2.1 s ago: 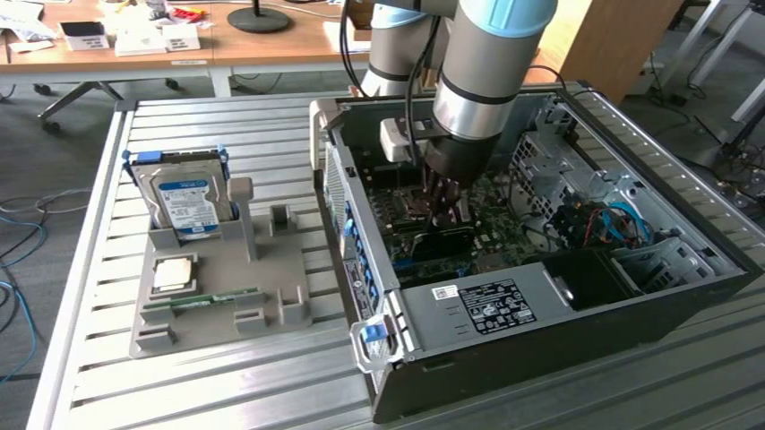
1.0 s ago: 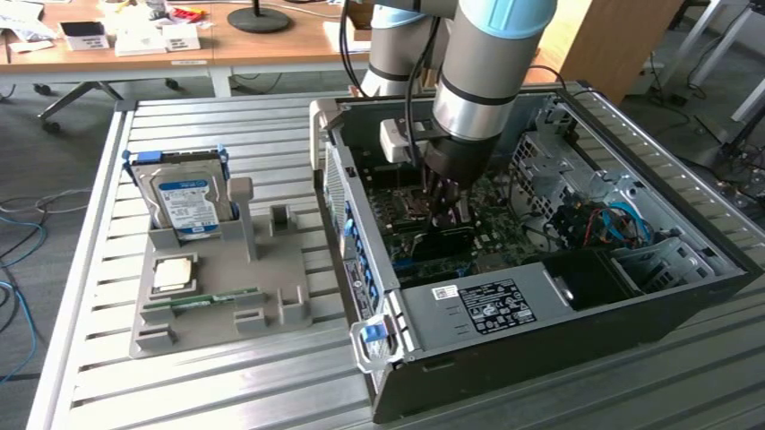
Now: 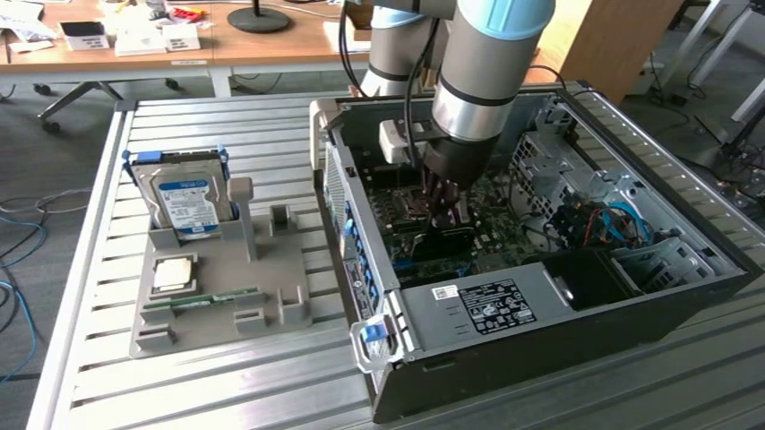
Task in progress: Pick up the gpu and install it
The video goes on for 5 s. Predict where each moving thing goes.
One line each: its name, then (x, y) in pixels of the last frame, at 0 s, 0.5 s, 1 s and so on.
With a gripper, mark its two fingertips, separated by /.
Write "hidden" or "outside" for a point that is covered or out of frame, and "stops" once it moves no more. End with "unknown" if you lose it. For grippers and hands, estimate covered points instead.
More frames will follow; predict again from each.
gripper: (432, 231)/(432, 231) (432, 232)/(432, 232) (432, 232)/(432, 232) (431, 232)/(432, 232) (431, 232)/(432, 233) (431, 232)/(432, 233) (432, 230)/(432, 230) (434, 224)/(434, 224) (436, 216)/(436, 217) (438, 208)/(438, 209) (441, 200)/(441, 201)

